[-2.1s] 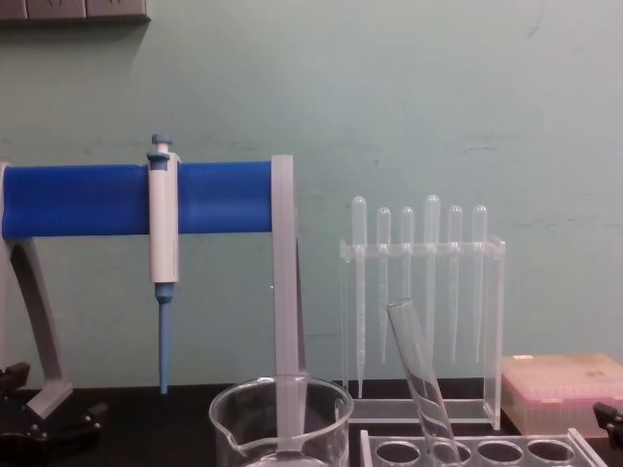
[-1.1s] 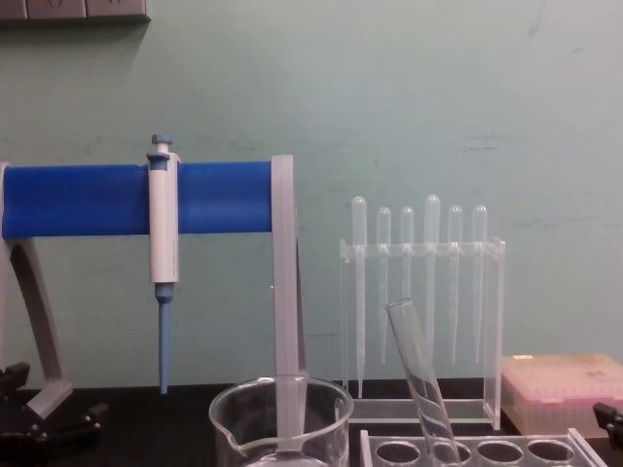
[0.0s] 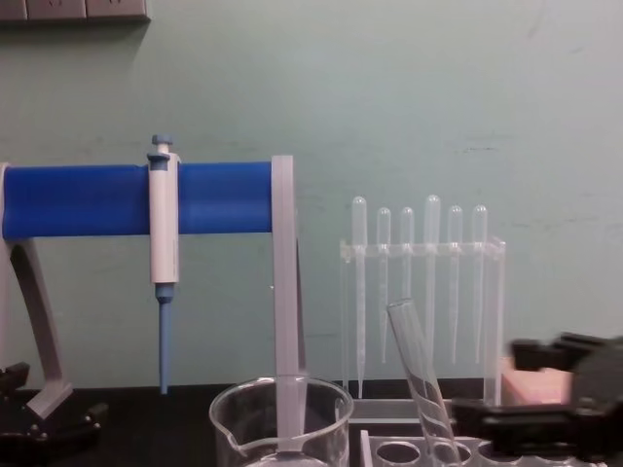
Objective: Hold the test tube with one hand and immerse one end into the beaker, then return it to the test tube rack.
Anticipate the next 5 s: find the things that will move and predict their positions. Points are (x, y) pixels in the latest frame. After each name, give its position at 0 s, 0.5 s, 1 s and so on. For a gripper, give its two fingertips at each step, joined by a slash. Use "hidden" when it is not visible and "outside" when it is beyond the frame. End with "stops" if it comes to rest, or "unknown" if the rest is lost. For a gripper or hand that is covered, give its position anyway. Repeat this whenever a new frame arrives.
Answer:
glass test tube: (435, 419) (435, 419) (435, 419) (446, 379) (464, 311) (473, 281) stops
robot's right gripper: (460, 420)/(513, 357) (379, 409)/(434, 349) (376, 400)/(418, 361) (397, 374)/(411, 361) (428, 260)/(444, 254) (442, 217)/(458, 213) stops

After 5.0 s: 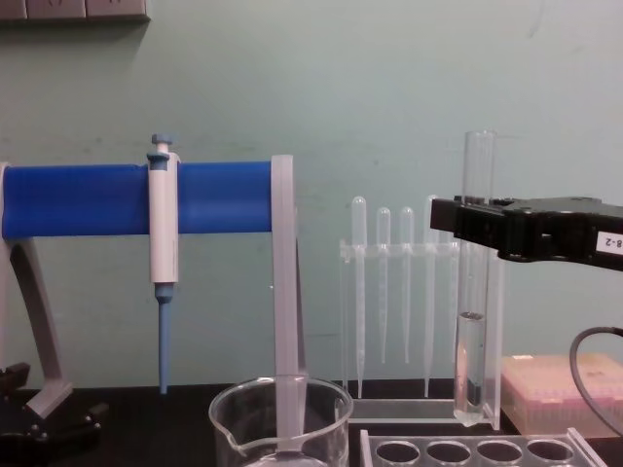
glass test tube: (474, 279) (474, 279) (474, 279) (474, 279) (460, 284) (392, 306) (324, 328) (270, 350) (272, 373) (273, 395) (274, 413)
robot's right gripper: (441, 216)/(458, 213) (441, 216)/(458, 213) (441, 216)/(458, 213) (441, 216)/(458, 213) (441, 216)/(458, 213) (386, 167)/(404, 164) (254, 184)/(273, 180) (239, 309)/(257, 302) (240, 365)/(258, 354) stops

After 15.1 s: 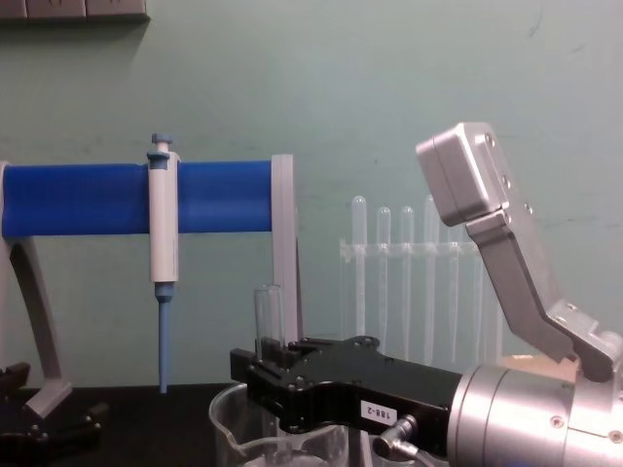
glass test tube: (274, 413) (274, 413) (274, 413) (276, 391) (294, 306) (354, 326) (415, 346) (447, 378) (436, 419) (432, 422) (432, 422)
robot's right gripper: (241, 363)/(259, 353) (241, 363)/(259, 353) (241, 363)/(259, 353) (241, 363)/(259, 353) (257, 189)/(276, 185) (394, 144)/(413, 140) (428, 271)/(445, 264) (408, 335)/(425, 326) (389, 386)/(412, 366) (418, 435)/(475, 382) outside

